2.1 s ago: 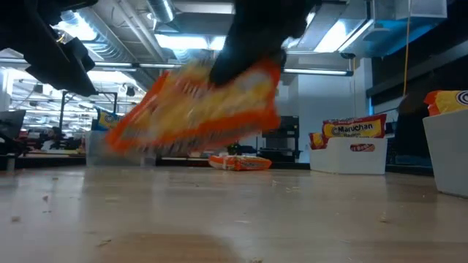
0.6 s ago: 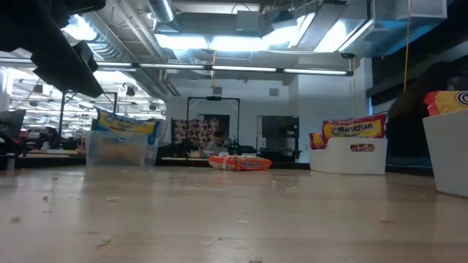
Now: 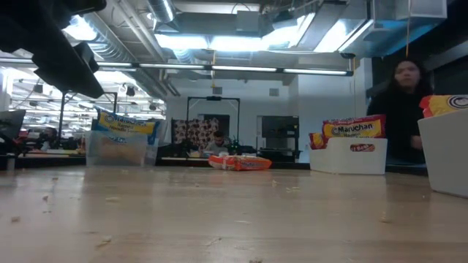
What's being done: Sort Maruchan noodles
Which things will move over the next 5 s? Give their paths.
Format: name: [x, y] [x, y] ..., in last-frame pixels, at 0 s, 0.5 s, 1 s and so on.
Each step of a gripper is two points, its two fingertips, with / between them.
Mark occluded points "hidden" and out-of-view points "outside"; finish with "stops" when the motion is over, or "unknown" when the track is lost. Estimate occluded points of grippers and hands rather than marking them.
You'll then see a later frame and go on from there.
orange chicken ramen packet: [240, 163] [240, 163] [240, 163] [240, 163] [240, 163] [240, 163] [240, 163] [240, 163] [239, 164] [234, 164] [211, 167]
robot's left gripper: [99, 92]/[77, 66] [99, 92]/[78, 65] [99, 92]/[79, 64] [132, 102]/[117, 88] [157, 98]/[150, 93] [158, 105]/[154, 103] [167, 107]/[167, 107] [166, 109]/[167, 109] [167, 108]/[167, 109] [167, 108]/[167, 108] [165, 111]/[166, 105]
robot's right gripper: outside outside outside [311, 77]/[313, 83] [242, 94]/[250, 101] [236, 122]/[246, 126] [227, 134]/[237, 138] [236, 149]/[238, 149] [237, 158]/[238, 158] [246, 167]/[247, 167] [223, 169]/[224, 169]

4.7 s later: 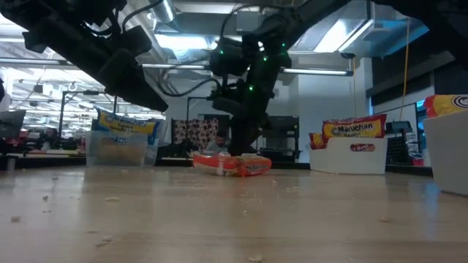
orange chicken ramen packet: [232, 164] [197, 168] [202, 169] [206, 170] [206, 169] [203, 162] [206, 145] [210, 123] [201, 104] [198, 100] [202, 94]
robot's left gripper: [166, 109]/[168, 108] [160, 111]/[161, 100] [152, 128]/[161, 104] [164, 166]/[181, 141] [187, 180]/[205, 152] [205, 168]/[221, 134] [212, 156]/[220, 137] [216, 126]/[217, 112] [203, 111]/[199, 102] [203, 93]/[197, 85] [207, 92]/[202, 84]
robot's right gripper: [239, 169]/[240, 169] [210, 167]/[211, 167] [250, 129]/[250, 128] [284, 171]/[285, 171] [259, 180]/[259, 180] [247, 185]/[248, 185] [243, 183]/[244, 183] [269, 128]/[269, 128] [247, 32]/[248, 34] [242, 50]/[247, 75] [215, 76]/[226, 99]

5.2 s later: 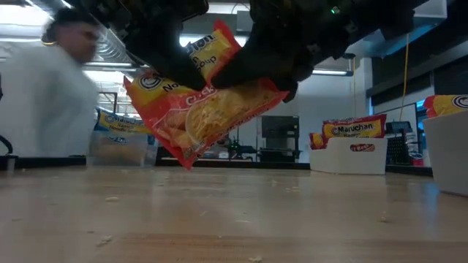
orange chicken ramen packet: [203, 94] [208, 96] [237, 94] [230, 71] [214, 19] [197, 7] [194, 11] [183, 36] [172, 61] [186, 58] [192, 52]
robot's left gripper: [208, 92]/[203, 85] [210, 86]/[204, 70] [156, 53]/[143, 34] [143, 78]/[134, 55] [162, 55]/[149, 20] [188, 36]/outside [187, 26]/[182, 10] [175, 48]/[170, 36] [151, 93]/[143, 85] [167, 90]/[160, 83] [174, 82]/[168, 74]
robot's right gripper: [212, 87]/[220, 102] [217, 96]/[220, 102] [246, 95]/[247, 100] [238, 75]/[241, 81] [218, 15]/[220, 26] outside/[201, 4] outside/[201, 12] [209, 9]/[218, 38] [223, 26]/[231, 52] [186, 2]/[197, 33] [177, 41]/[191, 69]

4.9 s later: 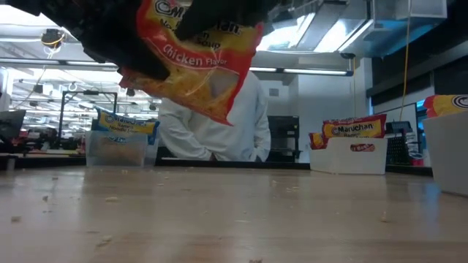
orange chicken ramen packet: [192, 54] [195, 44] [241, 23] [365, 1] hidden hidden hidden hidden hidden hidden hidden
robot's left gripper: [174, 83]/[168, 75] [176, 83]/[169, 75] [159, 56]/[143, 36] [153, 56]/[137, 34] [154, 54]/[139, 31] [160, 52]/[148, 30] [161, 53]/[150, 31] [165, 49]/[156, 27] [162, 20]/outside [142, 51]/[135, 42] [140, 72]/[139, 71]
robot's right gripper: [178, 35]/[192, 62] [182, 63]/[187, 73] [220, 24]/[221, 35] outside outside outside outside outside outside [346, 85]/[340, 92] [296, 79]/[296, 80]

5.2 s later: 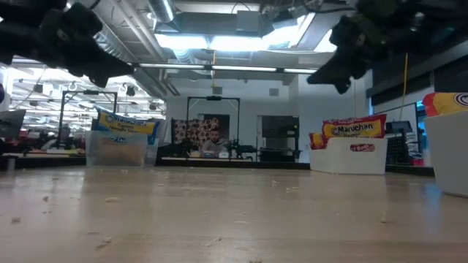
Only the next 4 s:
robot's left gripper: [134, 69]/[133, 69] [127, 58]/[127, 58] [127, 71]/[127, 70] stops
robot's right gripper: [306, 79]/[306, 79] [335, 67]/[335, 67] [352, 74]/[352, 74] [354, 80]/[354, 80] [355, 79]/[355, 79] [355, 79]/[355, 79] [363, 72]/[363, 72] [365, 68]/[365, 69] [365, 69]/[365, 69]

